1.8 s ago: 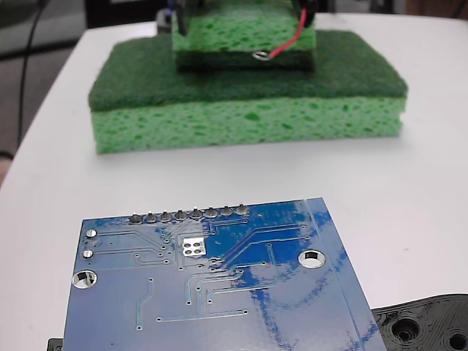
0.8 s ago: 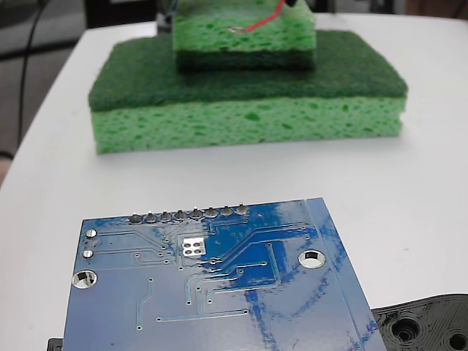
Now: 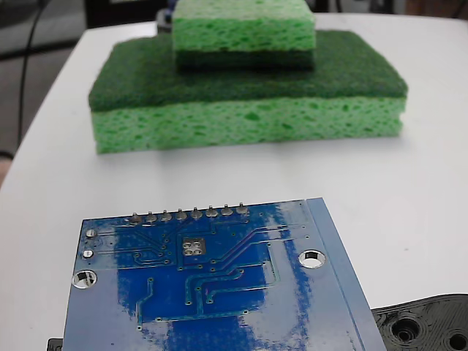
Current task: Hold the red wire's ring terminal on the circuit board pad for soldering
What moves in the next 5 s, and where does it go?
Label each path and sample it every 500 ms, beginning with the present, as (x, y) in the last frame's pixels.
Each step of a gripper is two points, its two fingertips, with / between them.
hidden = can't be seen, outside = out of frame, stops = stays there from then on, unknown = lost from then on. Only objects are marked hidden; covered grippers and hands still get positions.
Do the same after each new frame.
red wire with ring terminal: hidden (296, 30) (276, 38) (273, 82) (256, 104) (239, 126) (230, 145) (227, 165) (223, 177) stops
metal soldering iron: hidden hidden hidden hidden hidden hidden hidden hidden hidden (366, 51) (344, 146)
black gripper: outside (108, 51)/(314, 0) (75, 82)/(287, 0) (60, 140)/(276, 31) (56, 163)/(258, 48) (53, 186)/(240, 66) (51, 205)/(231, 83) (50, 224)/(227, 104) (49, 235)/(223, 116) stops

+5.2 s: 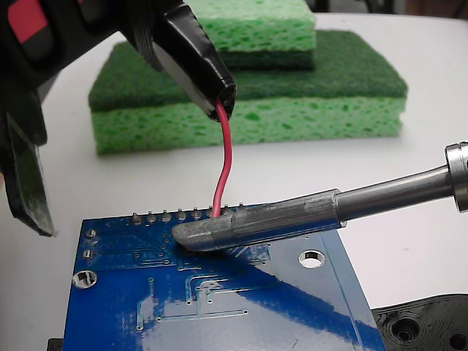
red wire with ring terminal: (223, 178) (224, 178) (223, 177) (223, 177) (235, 148) (255, 91) (266, 50) (256, 49) (252, 13) (272, 20) (286, 36)
metal soldering iron: (329, 209) (330, 211) (329, 211) (332, 185) (339, 146) hidden hidden hidden hidden hidden hidden
black gripper: (50, 235)/(222, 117) (53, 235)/(224, 117) (52, 235)/(223, 116) (52, 234)/(223, 116) (53, 208)/(233, 88) (72, 139)/(257, 39) (117, 65)/(283, 18) (137, 42)/(280, 27) (158, 8)/(281, 6) (173, 11)/(296, 8) (180, 25)/(306, 20)

